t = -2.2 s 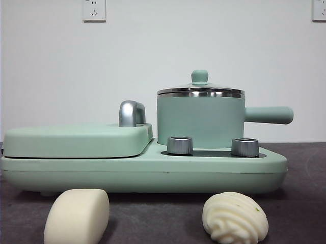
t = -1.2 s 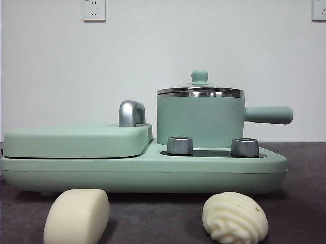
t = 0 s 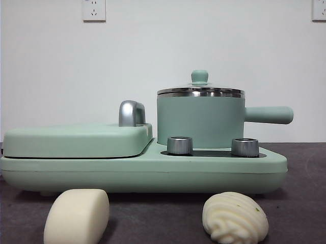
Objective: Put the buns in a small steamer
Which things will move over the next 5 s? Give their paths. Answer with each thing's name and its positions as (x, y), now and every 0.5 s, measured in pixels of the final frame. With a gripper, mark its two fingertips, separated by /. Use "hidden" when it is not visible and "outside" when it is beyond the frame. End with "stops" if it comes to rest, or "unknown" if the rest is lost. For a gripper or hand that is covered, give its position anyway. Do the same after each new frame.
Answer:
glass lid with green knob: (201, 87) (201, 87) (201, 87) (201, 87) (201, 87) (201, 87) (201, 87) (201, 87) (201, 87) (192, 66) (167, 32)
left gripper: outside (31, 1)/(43, 0) (32, 4)/(46, 0) (65, 0)/(80, 0) (138, 26)/(154, 17) (183, 54)/(201, 46) (198, 71)/(217, 66) (193, 81)/(214, 76) (193, 81)/(213, 78) (185, 58)/(204, 54) (161, 22)/(179, 18)

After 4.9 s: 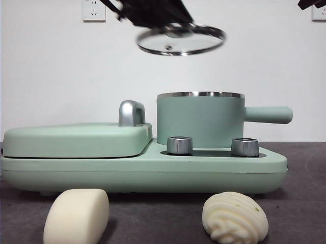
glass lid with green knob: (181, 37) (113, 14) (70, 29) (60, 35) (62, 32) (62, 32) (62, 32) (62, 32) (62, 32) (63, 30) (65, 28)
smooth white bun: (77, 218) (77, 218) (77, 218) (77, 218) (78, 218) (82, 207) (115, 132) (195, 19) (204, 47) (193, 84) hidden
left gripper: (174, 27)/(193, 22) (108, 0)/(124, 0) (70, 7)/(86, 6) (62, 16)/(78, 15) (65, 13)/(80, 12) (65, 13)/(80, 12) (65, 13)/(80, 12) (65, 13)/(80, 12) (65, 13)/(80, 12) (66, 12)/(81, 11) (67, 10)/(83, 9)
right gripper: (300, 7)/(317, 7) (288, 1)/(301, 3) (218, 16)/(233, 23) (129, 82)/(155, 82) (72, 171)/(111, 155) (62, 221)/(100, 199) (106, 125)/(141, 118) (185, 6)/(214, 15) (195, 39)/(219, 43) (182, 89)/(204, 89) (174, 73)/(197, 75)

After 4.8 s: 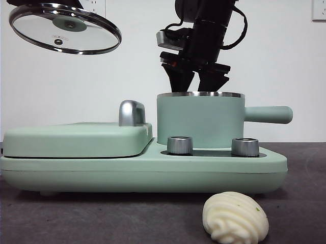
swirled white bun: (235, 219) (235, 219) (235, 219) (235, 219) (235, 219) (235, 219) (239, 209) (259, 112) hidden (212, 81) hidden
right gripper: (180, 103)/(201, 103) (166, 36)/(191, 40) (165, 4)/(192, 8) (178, 16)/(209, 28) (207, 103)/(239, 103) (221, 190)/(253, 175) (223, 210)/(254, 193) (240, 196)/(271, 180) outside (205, 77)/(225, 76) (204, 91)/(224, 90)

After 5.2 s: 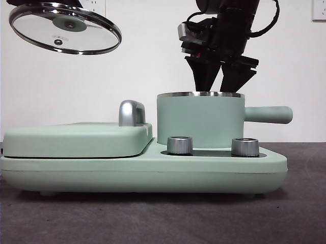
glass lid with green knob: (65, 28) (65, 29) (66, 29) (91, 34) (140, 52) (175, 70) (192, 70) (200, 82) (203, 84) (202, 84) (199, 84)
left gripper: (67, 10)/(83, 9) (67, 10)/(82, 9) (68, 10)/(83, 9) (91, 15)/(107, 13) (136, 36)/(153, 33) (169, 59)/(188, 56) (184, 62)/(203, 58) (193, 76)/(212, 73) (196, 78)/(215, 75) (194, 78)/(214, 75) (191, 78)/(211, 75)
right gripper: (203, 102)/(223, 102) (181, 28)/(208, 34) (199, 37)/(230, 46) (247, 29)/(282, 42) (279, 13)/(315, 32) (281, 6)/(319, 28) (283, 9)/(320, 31) (285, 12)/(323, 33) (286, 14)/(324, 35) (287, 15)/(325, 35) (288, 16)/(325, 36)

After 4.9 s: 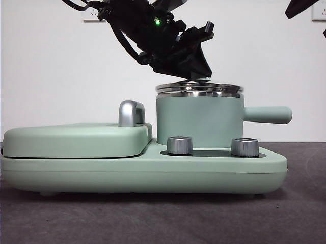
left gripper: (192, 78)/(211, 75) (188, 79)/(206, 77) (191, 78)/(210, 75) (192, 78)/(211, 75) (193, 77)/(212, 74) (188, 78)/(207, 76) (189, 77)/(208, 74) (190, 77)/(210, 74) (191, 79)/(210, 75) (192, 79)/(212, 76) (186, 72)/(207, 67)
right gripper: (288, 16)/(325, 36) (288, 18)/(325, 37) (291, 22)/(325, 41) stops

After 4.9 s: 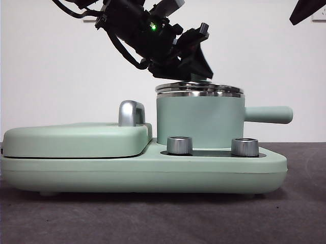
left gripper: (192, 80)/(212, 77) (173, 53)/(195, 43) (129, 40)/(152, 22) (70, 65)/(97, 44) (38, 75)/(47, 67) (34, 76)/(39, 70) (23, 54)/(28, 49) outside outside outside outside
right gripper: (292, 22)/(325, 42) (291, 22)/(325, 42) (280, 23)/(316, 46) (249, 25)/(283, 49) (249, 29)/(260, 37) (248, 26)/(252, 31) (248, 27)/(253, 32) (248, 27)/(253, 32) (248, 26)/(252, 31) (248, 26)/(253, 31) outside

